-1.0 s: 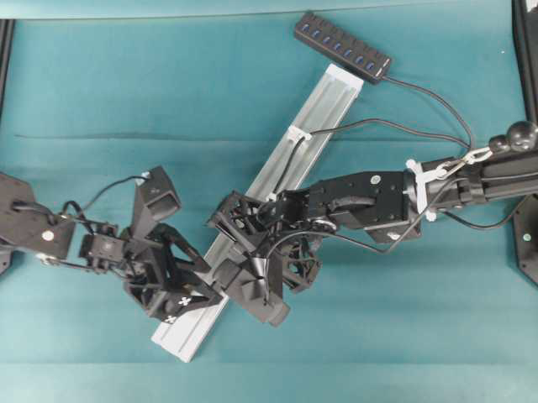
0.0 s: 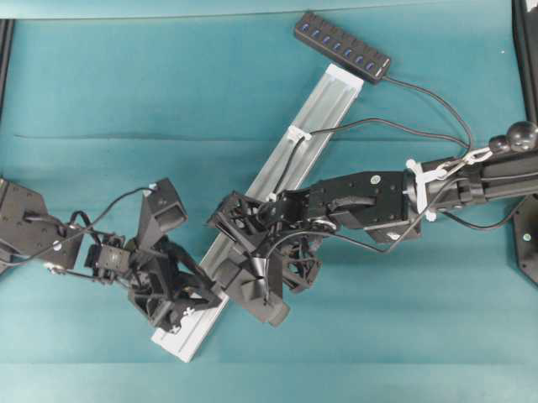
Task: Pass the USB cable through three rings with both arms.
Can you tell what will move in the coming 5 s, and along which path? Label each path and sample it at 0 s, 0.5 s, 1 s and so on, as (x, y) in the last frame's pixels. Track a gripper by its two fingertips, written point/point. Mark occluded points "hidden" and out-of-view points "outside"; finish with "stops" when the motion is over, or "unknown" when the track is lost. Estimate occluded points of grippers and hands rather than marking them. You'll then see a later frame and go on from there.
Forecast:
robot's left gripper: (217, 286)/(223, 301) (219, 292)/(221, 296) (219, 292)/(220, 296) (200, 308)/(201, 312) (189, 309)/(190, 313) (182, 305)/(185, 313) (172, 290)/(186, 328) (166, 211)/(166, 267) (144, 124)/(143, 187) (115, 97)/(116, 161) (110, 86)/(112, 155)
robot's right gripper: (233, 266)/(228, 262) (233, 266)/(228, 262) (251, 277)/(228, 258) (250, 261)/(215, 218) (255, 253)/(221, 209) (256, 253)/(223, 209) (255, 253)/(224, 207) (239, 198)/(227, 135) (256, 129)/(263, 60) (315, 93)/(331, 24) (348, 99)/(365, 39)

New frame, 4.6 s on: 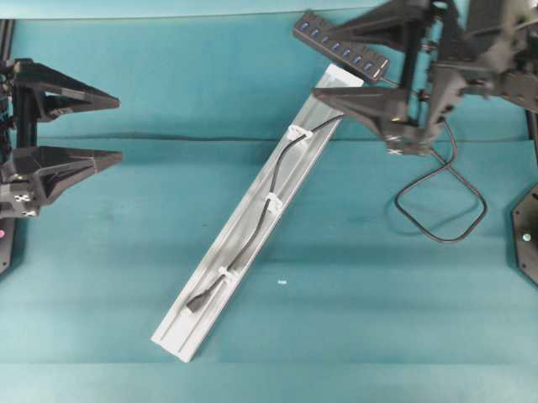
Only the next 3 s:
robot's left gripper: (115, 95)/(116, 160) (109, 85)/(112, 154) (110, 86)/(112, 155) (109, 90)/(112, 158) (108, 92)/(111, 160) (97, 82)/(98, 151) (97, 82)/(98, 151)
robot's right gripper: (322, 92)/(340, 25) (353, 102)/(369, 42) (376, 121)/(390, 62) (380, 122)/(394, 63) (381, 120)/(395, 61) (383, 121)/(398, 62) (395, 123)/(409, 64)

